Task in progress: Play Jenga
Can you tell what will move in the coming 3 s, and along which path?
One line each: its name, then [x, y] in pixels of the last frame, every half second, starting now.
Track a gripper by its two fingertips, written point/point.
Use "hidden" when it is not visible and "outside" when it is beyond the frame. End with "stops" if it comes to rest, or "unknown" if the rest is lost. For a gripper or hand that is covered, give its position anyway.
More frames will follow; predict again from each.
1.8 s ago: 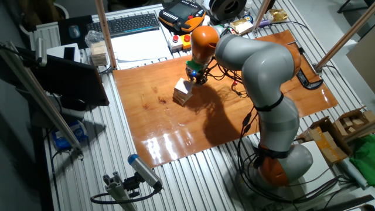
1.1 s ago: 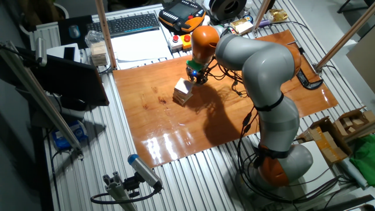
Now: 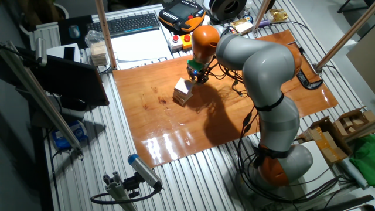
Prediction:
wooden Jenga block: [192, 86] [195, 85] [198, 85] [201, 85] stops
gripper: [193, 80]/[196, 83] [196, 80]/[199, 82] [198, 80]/[202, 83] [201, 79]/[205, 81] stops

